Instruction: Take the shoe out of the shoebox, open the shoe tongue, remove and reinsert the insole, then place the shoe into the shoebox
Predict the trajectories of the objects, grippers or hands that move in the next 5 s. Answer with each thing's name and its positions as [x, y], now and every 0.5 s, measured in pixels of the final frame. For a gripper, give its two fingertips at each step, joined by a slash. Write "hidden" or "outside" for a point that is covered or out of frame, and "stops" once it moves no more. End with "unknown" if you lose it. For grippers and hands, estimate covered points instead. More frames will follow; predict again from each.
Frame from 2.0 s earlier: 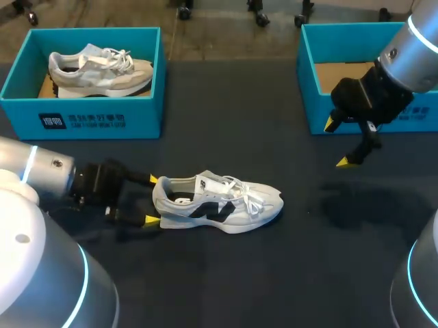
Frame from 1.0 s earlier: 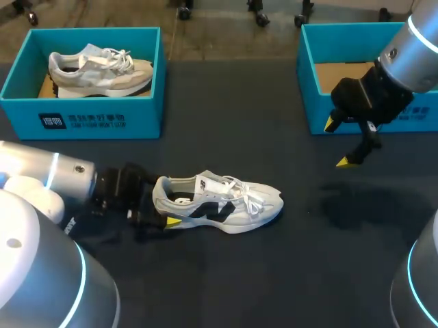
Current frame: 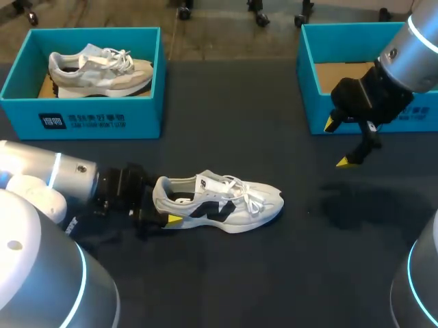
robot's right gripper: [341, 166]/[329, 134] [331, 155]/[327, 124] [292, 149]/[303, 120] [256, 147]/[279, 123] [224, 151]/[258, 132] [205, 157]/[243, 139] [200, 157]/[238, 138] [196, 151]/[236, 143] [186, 162]/[225, 157] [181, 177]/[219, 171] [185, 191]/[222, 183]

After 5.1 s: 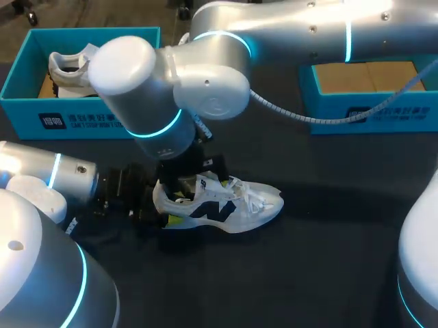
robot's right gripper: [186, 193]/[221, 185] [190, 200]/[224, 191] [204, 195]/[228, 187] [215, 185]/[221, 183] [231, 180]/[232, 179] [251, 180]/[253, 179] [264, 186]/[265, 186] [271, 195]/[274, 195] [270, 198]/[281, 199] [266, 201]/[286, 203] [264, 192]/[292, 195]

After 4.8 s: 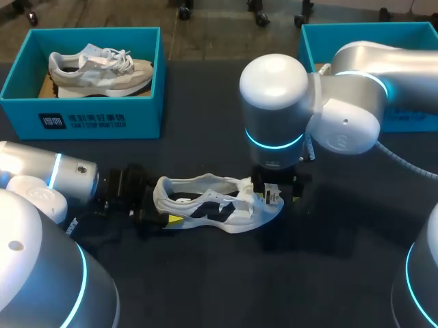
robot's right gripper: [265, 196]/[291, 199] [260, 186]/[293, 188] [247, 176]/[283, 172] [237, 172]/[271, 156] [220, 168]/[246, 140] [217, 162]/[227, 143] [203, 162]/[203, 162] [199, 162]/[199, 162] [195, 168]/[195, 168] [194, 182]/[194, 182] [200, 187]/[200, 187]

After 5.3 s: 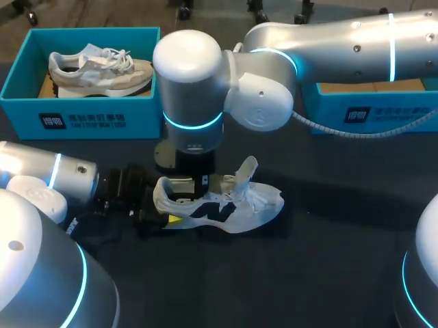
robot's right gripper: [202, 192]/[202, 192] [205, 197]/[205, 197] [205, 198]/[205, 192] [202, 202]/[202, 190] [198, 211]/[198, 199] [200, 208]/[200, 206] [206, 204]/[206, 203] [209, 195]/[209, 195] [207, 201]/[208, 191] [203, 205]/[204, 190] [201, 212]/[203, 198]

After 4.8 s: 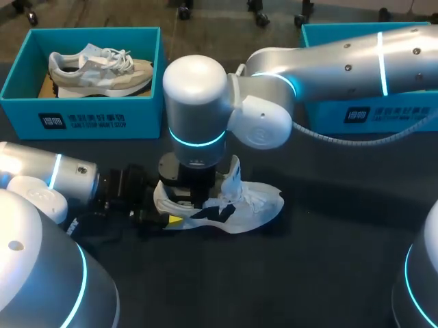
black insole with white logo: [218, 204] [218, 204] [219, 204] [220, 203] [221, 199] [216, 191] [206, 185] [201, 183] stops
robot's right gripper: [202, 211]/[203, 196] [202, 211]/[202, 205] [204, 209]/[205, 207] [210, 202]/[210, 202] [213, 192]/[213, 191] [207, 176]/[207, 176] [196, 168]/[196, 168] [186, 171]/[188, 162] [187, 180]/[193, 151] [184, 181]/[196, 153] [184, 177]/[200, 158]

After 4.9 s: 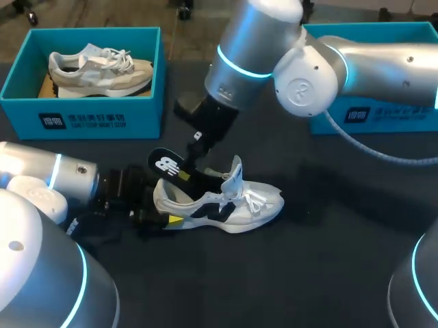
black insole with white logo: [201, 183] [201, 183] [201, 183] [201, 183] [197, 180] [190, 167] [190, 150] [193, 132] [194, 123] [194, 121] [198, 112]
robot's right gripper: [184, 178]/[200, 157] [184, 178]/[197, 161] [181, 178]/[190, 167] [183, 182]/[187, 176] [178, 177]/[179, 177] [170, 157]/[170, 157] [171, 136]/[172, 135] [175, 112]/[175, 111] [178, 97]/[178, 96] [178, 98]/[179, 97] [179, 90]/[180, 89]

